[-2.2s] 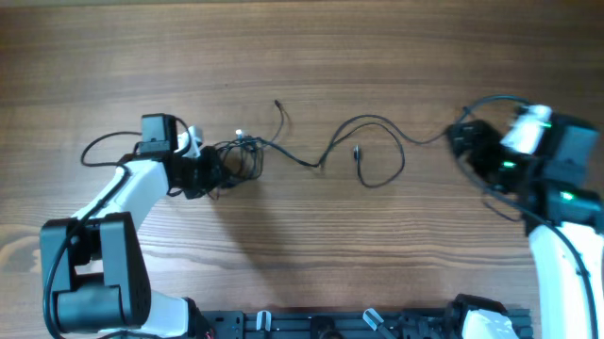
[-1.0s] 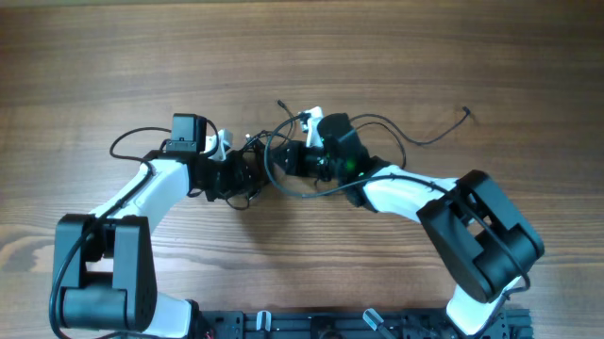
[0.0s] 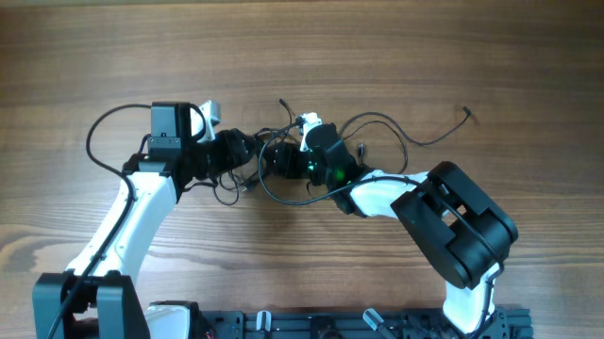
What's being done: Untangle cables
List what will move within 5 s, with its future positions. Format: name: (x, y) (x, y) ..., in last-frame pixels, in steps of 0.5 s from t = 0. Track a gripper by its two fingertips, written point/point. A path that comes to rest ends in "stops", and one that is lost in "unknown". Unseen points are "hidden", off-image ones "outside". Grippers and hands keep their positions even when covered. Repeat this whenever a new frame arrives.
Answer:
thin black cable: (279, 158) (279, 158) (285, 155) (303, 154) (322, 153) (317, 154) (307, 155) stops
black cable with small plugs: (336, 144) (336, 144) (340, 142) (347, 142) (355, 141) (350, 142) (342, 143) stops
black cable with silver USB plug: (253, 158) (253, 158) (261, 153) (278, 153) (294, 153) (290, 154) (280, 155) stops
robot's left gripper: (241, 154)/(258, 146) (221, 159)/(241, 150) (225, 158)/(240, 156) (251, 159)/(269, 157) (258, 165)/(259, 165) (228, 166)/(229, 165) (206, 175)/(235, 155) (222, 161)/(247, 137) (242, 149)/(268, 125) (257, 152)/(275, 137) (258, 146)/(274, 134)
robot's right gripper: (263, 151)/(280, 152) (270, 157)/(270, 157) (288, 141)/(288, 141) (289, 147)/(290, 147) (379, 89)/(379, 89) (508, 104)/(515, 109) (330, 138)/(349, 130) (279, 138)/(292, 130) (282, 144)/(286, 142) (282, 139)/(282, 139) (281, 139)/(281, 139)

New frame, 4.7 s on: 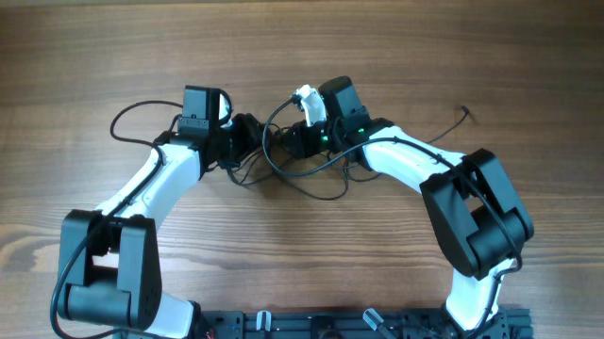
thin black cable: (307, 155) (307, 155) (312, 153) (316, 151) (316, 151) (318, 149) (418, 124) (434, 128) (422, 141) stops
black cable with silver USB plug: (280, 155) (280, 155) (286, 151) (291, 148) (291, 148) (291, 148) (288, 152) (287, 161) (286, 170) (284, 172) (281, 166)
robot's left gripper: (254, 145)/(270, 132) (267, 151)/(282, 141) (264, 153)/(265, 153) (257, 152)/(258, 152) (258, 152)/(258, 152) (258, 152)/(258, 152) (253, 154)/(258, 152) (232, 131)/(262, 124) (229, 131)/(270, 121) (221, 142)/(259, 119) (227, 161)/(261, 133)
robot's right gripper: (281, 139)/(282, 139) (282, 139)/(282, 139) (476, 46)/(476, 46) (448, 80)/(480, 82) (313, 126)/(332, 105) (308, 115)/(309, 115) (505, 38)/(506, 38) (537, 62)/(538, 62) (438, 88)/(481, 90) (286, 131)/(299, 102) (271, 118)/(271, 117)

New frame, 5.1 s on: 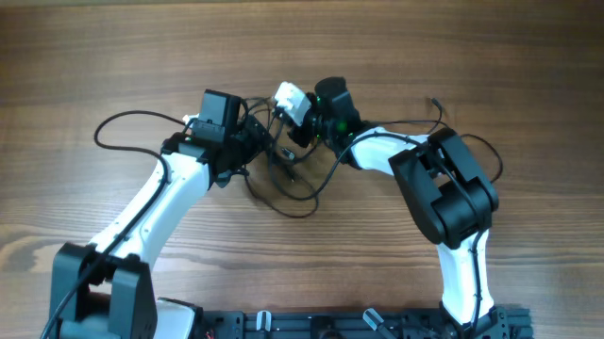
thin black cable: (420, 139) (429, 135) (465, 133) (468, 156) (475, 142) (595, 113) (593, 158) stops
black cable with small plugs: (335, 139) (331, 129) (316, 137) (316, 137) (316, 136) (316, 136) (319, 134) (335, 135) (335, 136) (337, 137) (344, 137)
black cable with silver USB plug: (280, 165) (268, 150) (245, 146) (245, 146) (245, 146) (245, 146) (253, 146) (283, 158) (278, 158) (286, 159) (311, 162)
robot's left gripper: (234, 165)/(266, 135) (275, 140)/(277, 139) (242, 143)/(242, 143) (242, 144)/(243, 142) (241, 145)/(245, 141) (241, 145)/(245, 141) (255, 141)/(256, 140) (260, 126)/(293, 121) (186, 143)/(215, 107) (178, 151)/(209, 116) (225, 138)/(260, 121)
robot's right gripper: (275, 112)/(275, 112) (282, 104)/(282, 104) (486, 97)/(487, 97) (472, 135)/(513, 158) (488, 139)/(497, 145) outside (579, 77)/outside (373, 103)/(408, 119) (259, 115)/(292, 121) (276, 133)/(277, 133) (310, 132)/(310, 132)

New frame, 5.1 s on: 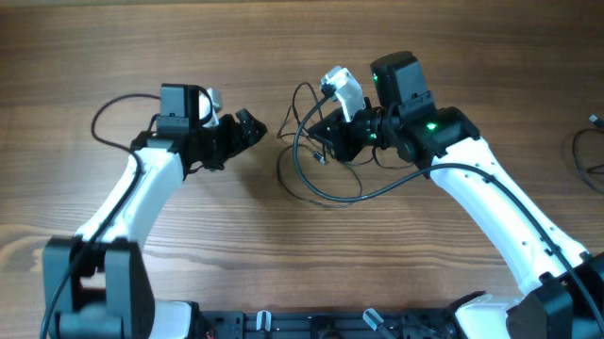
black cable with small plugs: (344, 137) (366, 131) (499, 95) (458, 115) (428, 132) (496, 67) (535, 52) (548, 61) stops
black cable with silver USB plug: (314, 162) (310, 159) (283, 143) (295, 169) (299, 169) (301, 169) (306, 169) (333, 179) (363, 192) (370, 198) (381, 208)
robot's left gripper: (237, 148)/(266, 129) (292, 141)/(294, 138) (191, 149)/(191, 149) (223, 150)/(223, 150) (226, 149)/(226, 148) (225, 148)/(225, 148) (222, 148)/(222, 148) (278, 141)/(279, 140) (241, 137)/(266, 111) (193, 170)/(205, 131) (193, 173)/(205, 133)
robot's right gripper: (310, 132)/(310, 131) (308, 135)/(309, 134) outside (490, 92)/(495, 94) (392, 149)/(417, 156) (458, 78)/(459, 78) (585, 32)/(585, 32) (502, 51)/(537, 81) (316, 155)/(350, 139) (301, 194)/(333, 178) (343, 102)/(343, 101)

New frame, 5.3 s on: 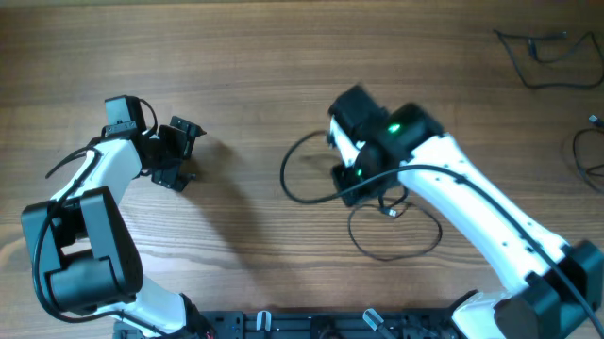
black cable with silver USB plug: (389, 215) (365, 211) (371, 204) (367, 197) (363, 177) (364, 153) (367, 153) (398, 136) (447, 107) (466, 96) (466, 96)
robot's left gripper: (193, 173)/(205, 134) (193, 174)/(206, 134) (193, 174)/(206, 134) (193, 174)/(206, 134) (193, 174)/(206, 134) (193, 174)/(206, 134) (193, 174)/(206, 134) (193, 174)/(206, 134) (193, 174)/(206, 134) (192, 137)/(209, 103) (151, 181)/(203, 170)
robot's right gripper: (347, 197)/(352, 195) (341, 226)/(376, 201) (349, 196)/(350, 196) (341, 231)/(383, 220) (347, 172)/(347, 171) (361, 154)/(386, 121) (359, 165)/(375, 130) (374, 141)/(375, 140) (458, 72)/(458, 72) outside (497, 57)/(585, 22)

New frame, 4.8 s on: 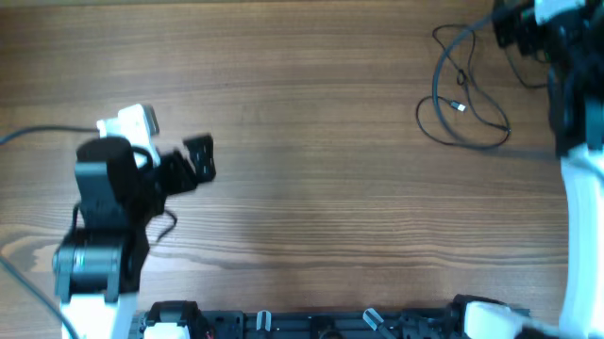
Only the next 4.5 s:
robot's left gripper: (161, 149)/(209, 137) (147, 192)/(200, 182) (126, 240)/(184, 237) (123, 258)/(182, 257) (162, 179)/(209, 177) (168, 182)/(213, 179) stops
robot's right gripper: outside (483, 147)/(573, 121) (481, 177)/(578, 155) (482, 189)/(580, 169) (481, 192)/(580, 172) (486, 233)/(596, 226) (505, 282)/outside (467, 188)/(534, 178) (439, 173)/(488, 168) (435, 175)/(483, 172)

